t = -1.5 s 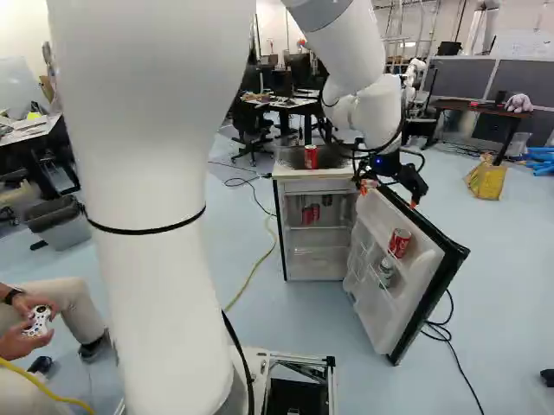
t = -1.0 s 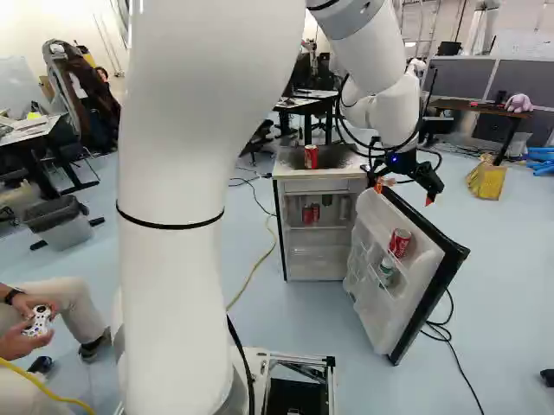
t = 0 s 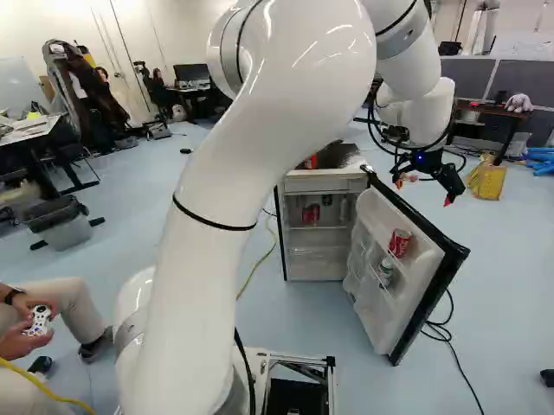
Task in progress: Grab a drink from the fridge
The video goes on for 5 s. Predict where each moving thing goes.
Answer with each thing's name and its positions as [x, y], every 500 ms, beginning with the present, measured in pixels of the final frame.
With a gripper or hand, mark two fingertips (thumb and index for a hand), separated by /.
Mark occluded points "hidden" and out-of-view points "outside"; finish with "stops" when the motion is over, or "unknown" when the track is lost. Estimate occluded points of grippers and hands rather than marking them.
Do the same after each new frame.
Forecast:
black mini fridge door: [399, 267] [399, 267] [399, 267] [399, 267] [399, 267] [399, 267] [398, 267] [396, 268] [390, 269] [380, 269] [368, 268]
robot gripper: [399, 189]/[445, 206] [406, 189]/[450, 209] [413, 189]/[454, 212] [415, 193]/[454, 218] [413, 200]/[450, 226] [411, 202]/[448, 228] [408, 203]/[444, 229] [404, 203]/[439, 230] [398, 203]/[433, 230] [392, 205]/[426, 231] [385, 206]/[418, 230]

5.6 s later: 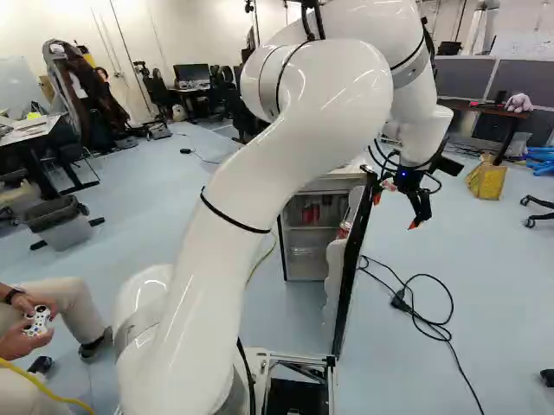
black mini fridge door: [352, 265] [345, 260] [338, 255] [332, 251] [329, 246] [325, 242] [324, 239] [323, 237] [323, 235] stops
robot gripper: [376, 205]/[409, 229] [367, 205]/[399, 228] [358, 206]/[390, 228] [348, 206]/[380, 227] [339, 206]/[370, 226] [329, 206]/[360, 226] [319, 205]/[349, 223] [309, 204]/[339, 221] [300, 203]/[331, 218] [293, 201]/[324, 214] [286, 199]/[317, 211]

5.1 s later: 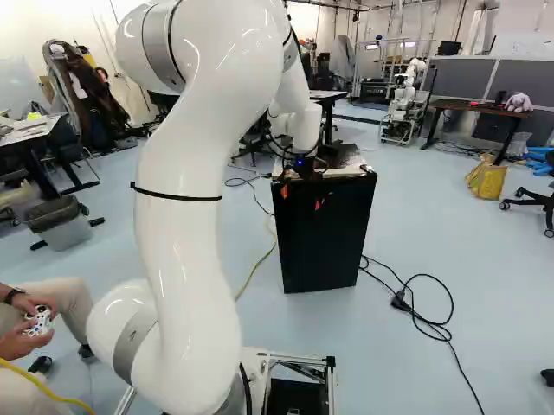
robot gripper: [285, 199]/[316, 210] [280, 197]/[311, 208] [282, 195]/[312, 206] [283, 194]/[313, 204] [285, 192]/[315, 202] [286, 191]/[316, 200] [284, 193]/[315, 202] [280, 195]/[312, 206] [281, 188]/[314, 197] [283, 177]/[318, 184] [289, 163]/[322, 168]

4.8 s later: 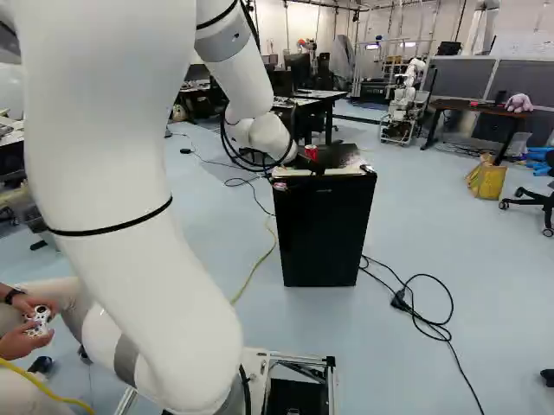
robot gripper: [287, 167]/[321, 173] [292, 156]/[323, 161] [295, 153]/[326, 157] [296, 154]/[328, 157] [297, 158]/[329, 160] [298, 161]/[330, 163] [299, 160]/[331, 162] [301, 158]/[331, 160] [302, 157]/[326, 158] [303, 153]/[322, 155] [303, 149]/[318, 151]

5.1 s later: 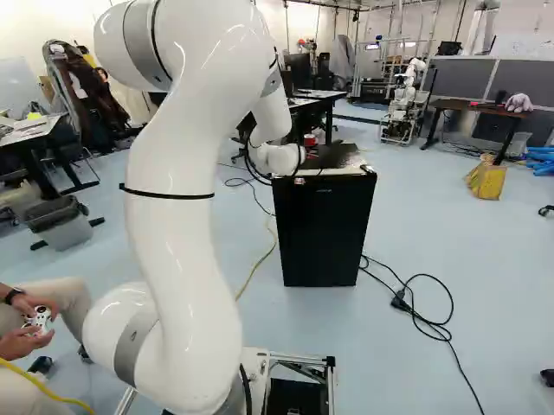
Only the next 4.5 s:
red soda can: [310, 146] [309, 145] [305, 146] [297, 150] [284, 157] [271, 171] [264, 181] [258, 191] [255, 196] [255, 196]
robot gripper: [303, 149]/[317, 150] [302, 148]/[316, 150] [298, 149]/[313, 150] [290, 153]/[305, 155] [276, 161]/[293, 163] [262, 175]/[280, 176] [255, 184]/[273, 186] [249, 194]/[267, 196] [245, 198]/[264, 200] [245, 199]/[264, 201]
hand on the left: [41, 328]/[54, 332] [44, 325]/[60, 335] [42, 327]/[38, 337] [22, 340]/[19, 345] [36, 346]/[25, 353] [42, 323]/[38, 334] outside outside outside outside
hand on the right: [36, 316]/[54, 318] [41, 314]/[55, 315] [43, 322]/[58, 315] [48, 324]/[61, 315] [47, 324]/[61, 315] [37, 322]/[49, 316] outside outside outside outside

